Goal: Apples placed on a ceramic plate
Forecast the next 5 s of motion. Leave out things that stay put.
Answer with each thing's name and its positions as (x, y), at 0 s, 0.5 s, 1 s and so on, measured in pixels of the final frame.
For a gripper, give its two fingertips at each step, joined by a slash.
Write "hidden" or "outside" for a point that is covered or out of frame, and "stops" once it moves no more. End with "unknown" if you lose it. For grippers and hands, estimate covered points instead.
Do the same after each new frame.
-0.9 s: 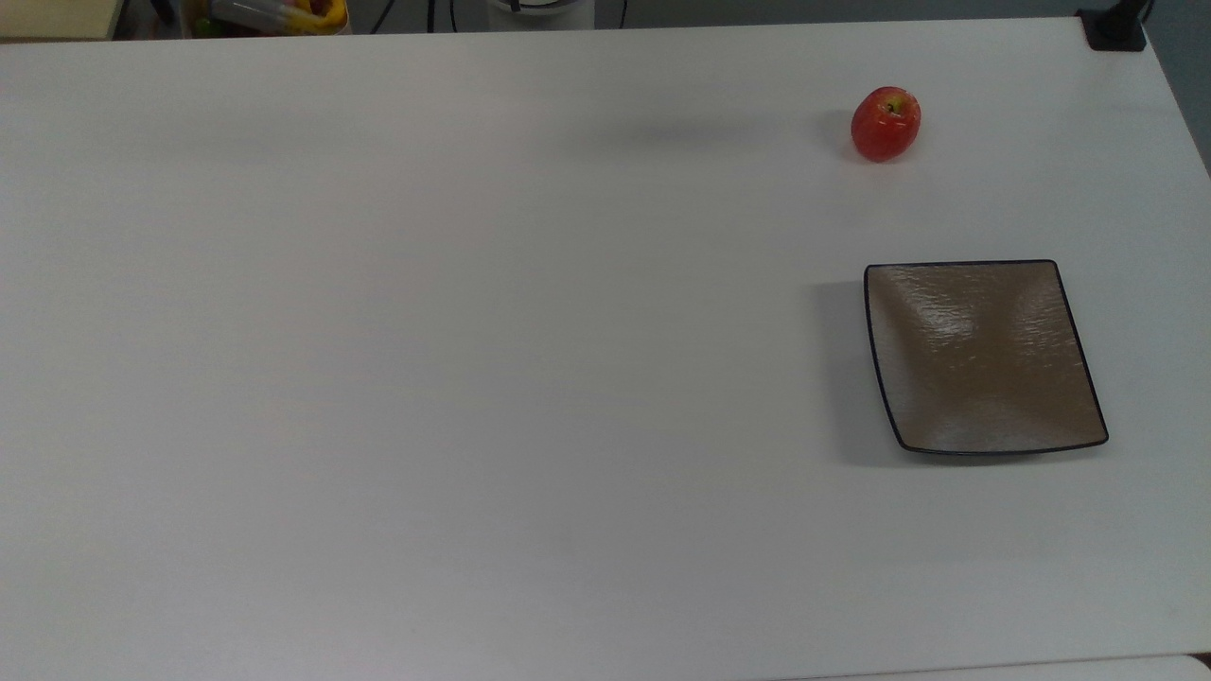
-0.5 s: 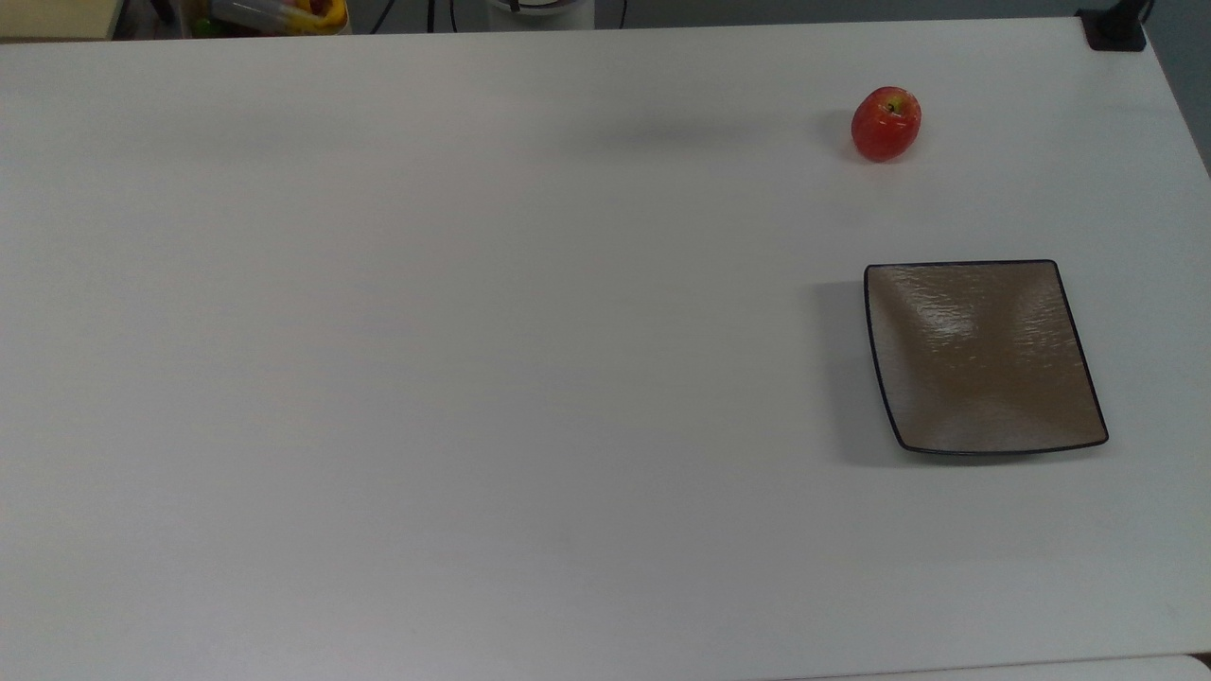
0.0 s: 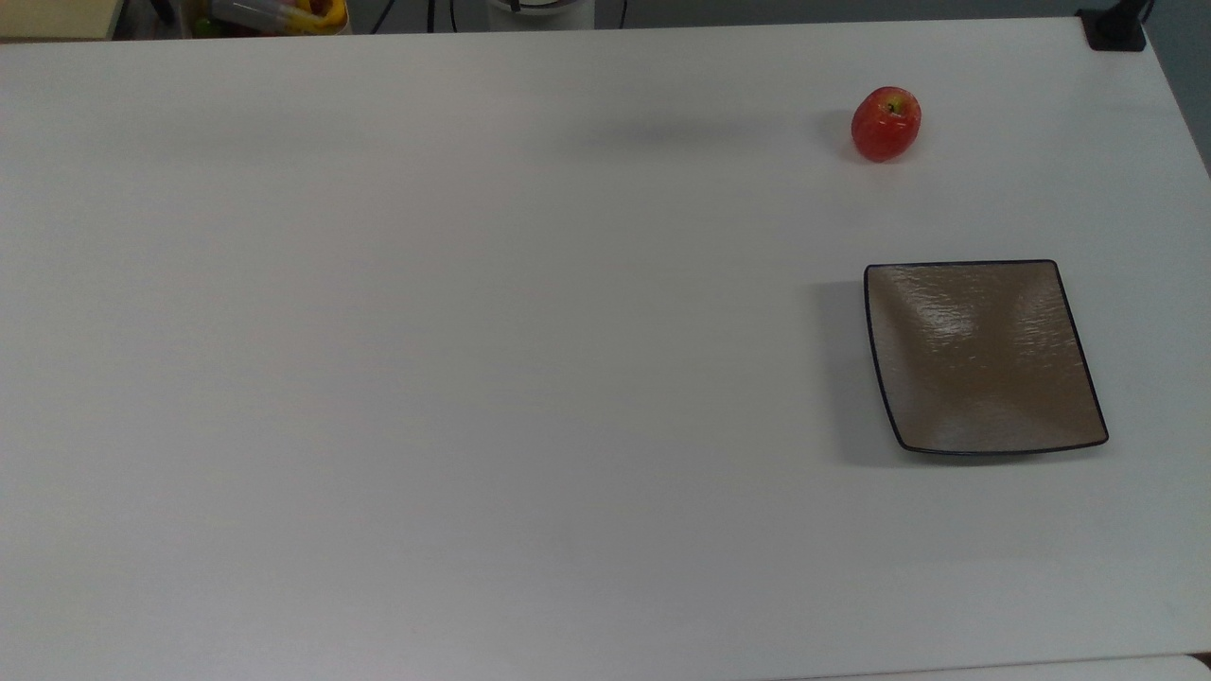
red apple: (885, 123) (885, 123) (885, 123) (885, 123) (885, 123) (885, 123) (885, 123) (885, 123) (886, 123) (891, 119) (913, 95)
gripper: (526, 53)/(623, 25) (541, 33)/(637, 3) outside outside (877, 9)/outside (877, 75)/(936, 38) (869, 108)/(924, 72) (856, 126)/(907, 91) (856, 131)/(901, 97) (861, 129)/(894, 104) (878, 119)/(911, 94)

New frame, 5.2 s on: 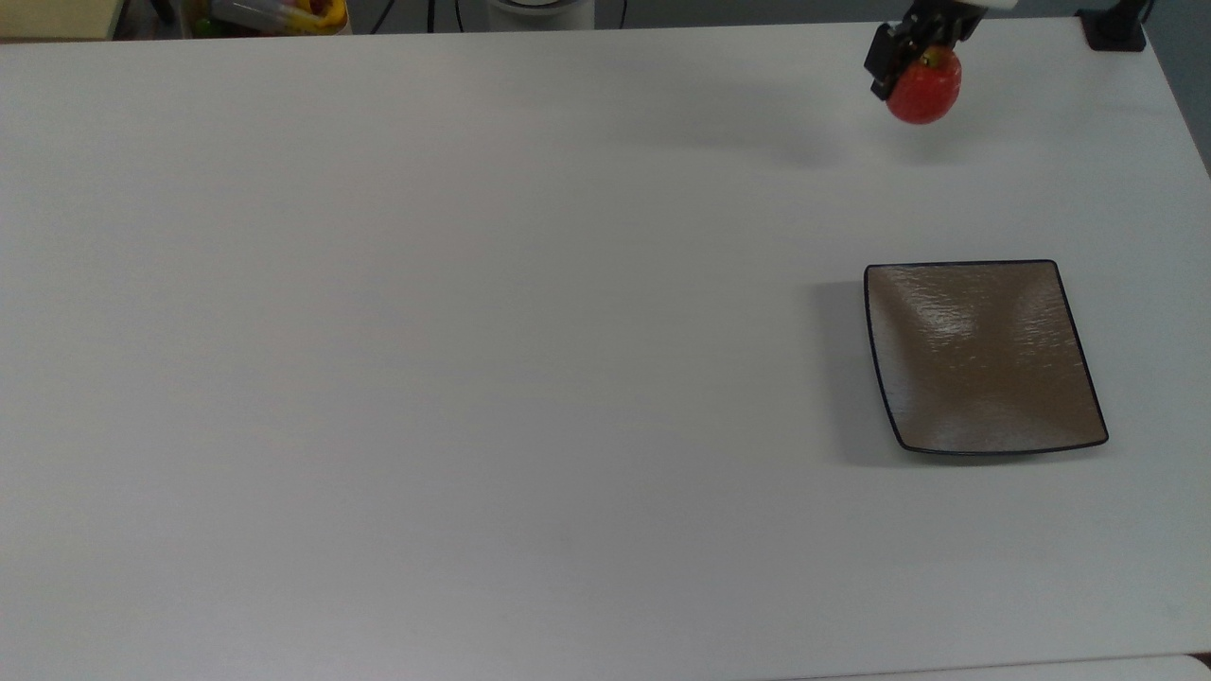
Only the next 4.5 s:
red apple: (923, 83) (925, 42) (937, 129) (978, 251) (982, 326) (986, 343) (993, 352) stops
gripper: (885, 96)/(923, 72) (873, 56)/(924, 33) (886, 142)/(943, 117) (953, 262)/(1007, 235) (959, 330)/(1008, 304) (955, 338)/(1013, 306) (974, 324)/(1043, 284) (936, 211)/(1021, 174) (696, 8)/outside outside

